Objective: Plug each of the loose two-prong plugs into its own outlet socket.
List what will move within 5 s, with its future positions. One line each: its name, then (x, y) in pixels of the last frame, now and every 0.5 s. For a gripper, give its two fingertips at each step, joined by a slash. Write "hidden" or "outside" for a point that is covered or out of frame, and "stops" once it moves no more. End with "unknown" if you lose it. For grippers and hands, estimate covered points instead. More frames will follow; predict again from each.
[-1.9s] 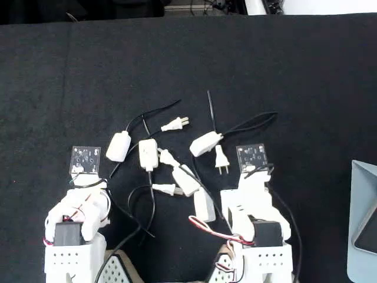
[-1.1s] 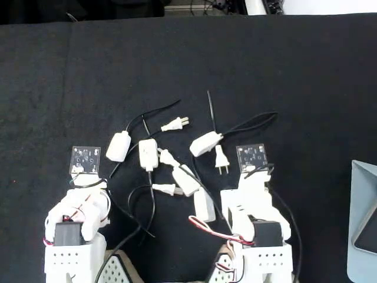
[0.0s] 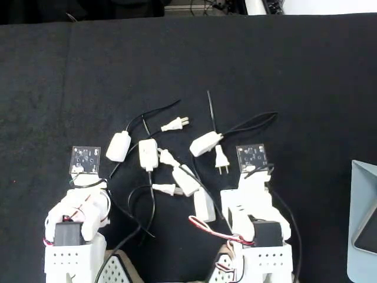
right gripper: (240, 187)/(245, 187) (237, 172)/(242, 171) (233, 160)/(239, 158) (222, 157)/(233, 153) (211, 154)/(226, 149) (212, 156)/(228, 151) (214, 158)/(230, 153) (216, 160)/(232, 154) (217, 159)/(232, 154) (218, 158)/(232, 153) (220, 158)/(233, 153)

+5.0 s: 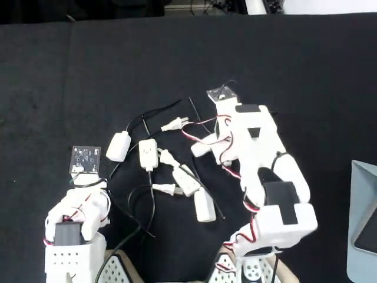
white two-prong plug: (226, 155) (227, 172) (228, 172) (231, 171) (236, 147) (217, 136) (164, 154) (167, 156) (169, 156) (171, 154) (172, 154)
white outlet socket: (205, 144) (205, 156) (204, 156) (201, 156) (197, 160) (197, 160) hidden hidden (213, 158) stops
left gripper: (92, 190)/(97, 190) (92, 190)/(97, 190) (92, 190)/(97, 190) (92, 190)/(97, 190) (92, 190)/(97, 190) (79, 145)/(83, 144) (96, 122)/(100, 121) (132, 131)/(135, 131) (141, 139)/(144, 140) (109, 146)/(114, 147) (103, 151)/(116, 152)
right gripper: (220, 158)/(233, 153) (223, 173)/(233, 169) (224, 174)/(234, 170) (227, 172)/(236, 168) (231, 150)/(241, 146) (214, 141)/(224, 138) (160, 162)/(171, 156) (162, 164)/(172, 158) (165, 164)/(175, 158) (169, 158)/(179, 155) (170, 157)/(180, 154)

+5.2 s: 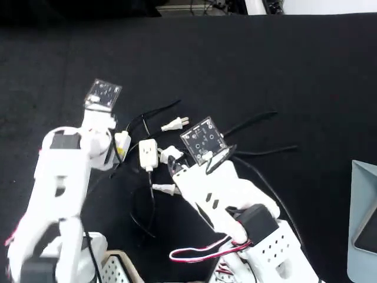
white two-prong plug: (172, 154) (172, 154) (172, 154) (170, 152) (166, 149) (134, 153) (103, 159) (101, 160) (99, 162) hidden hidden
white outlet socket: (118, 146) (117, 146) (110, 148) (106, 154) (104, 162) (104, 165) stops
left gripper: (104, 152)/(120, 153) (106, 146)/(124, 147) (107, 145)/(118, 148) (100, 149)/(108, 151) (88, 157)/(97, 154) (72, 165)/(80, 158) (60, 171)/(66, 162) (54, 174)/(60, 165) (48, 176)/(54, 169) stops
right gripper: (170, 157)/(180, 154) (170, 157)/(180, 154) (170, 157)/(180, 154) (167, 156)/(177, 153) (163, 154)/(173, 149) (131, 159)/(140, 152) (101, 164)/(108, 156) (99, 166)/(106, 157) (97, 167)/(104, 159) stops

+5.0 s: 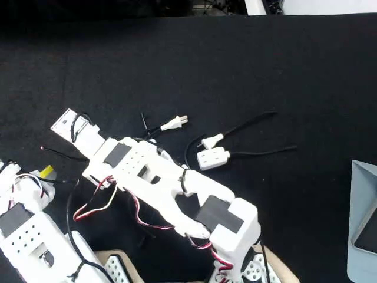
white outlet socket: (101, 165) (98, 165) (115, 135) (133, 104) (147, 80) (143, 80) stops
left gripper: (48, 176)/(54, 169) (50, 177)/(55, 170) (50, 177)/(55, 170) (50, 177)/(55, 170) (50, 178)/(55, 170) (50, 178)/(55, 170) (52, 180)/(57, 172) (55, 180)/(60, 173) (59, 180)/(64, 173) (66, 177)/(71, 169) (78, 171)/(83, 162)
right gripper: (95, 167)/(102, 159) (92, 166)/(99, 158) (110, 137)/(117, 129) (128, 107)/(135, 99) (145, 86)/(152, 77) (158, 99)/(165, 87) (171, 128)/(173, 115) (172, 130)/(173, 120) (174, 128)/(174, 119) (177, 119)/(179, 111) (182, 112)/(188, 105)

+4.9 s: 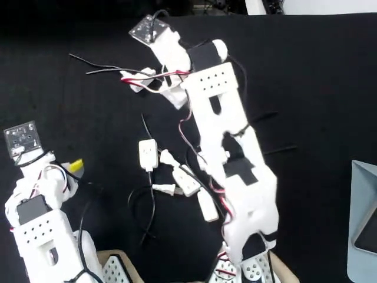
white two-prong plug: hidden hidden hidden (229, 182) (228, 185) (225, 180) (226, 182) hidden (206, 148) stops
right gripper: (178, 107)/(184, 100) (194, 133)/(201, 126) (209, 159)/(217, 152) (224, 185)/(233, 179) (223, 187)/(232, 181) (221, 183)/(229, 177) (221, 182)/(230, 176) (221, 171)/(230, 166) (210, 158)/(219, 154) (202, 153)/(211, 150) (201, 155)/(211, 151)

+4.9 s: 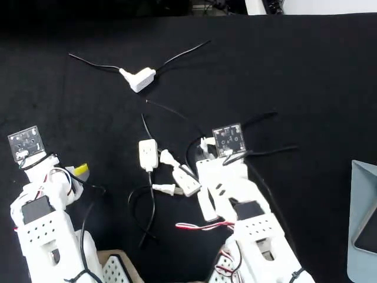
white two-prong plug: (206, 149) (204, 153) (204, 159) (206, 161) (206, 160) (207, 157) (204, 133) (186, 102) (167, 88) (162, 88) (163, 90)
white outlet socket: (213, 158) (213, 159) (212, 160) (213, 161) (212, 161) (212, 160) (211, 137) hidden (168, 93) (170, 92) (172, 91)
right gripper: (201, 154)/(211, 150) (200, 158)/(210, 154) (201, 163)/(211, 158) (203, 166)/(213, 160) (204, 165)/(214, 158) (204, 163)/(214, 156) (202, 139)/(212, 131) (184, 108)/(194, 101) (164, 94)/(175, 87) (180, 111)/(194, 104) (203, 143)/(220, 139)

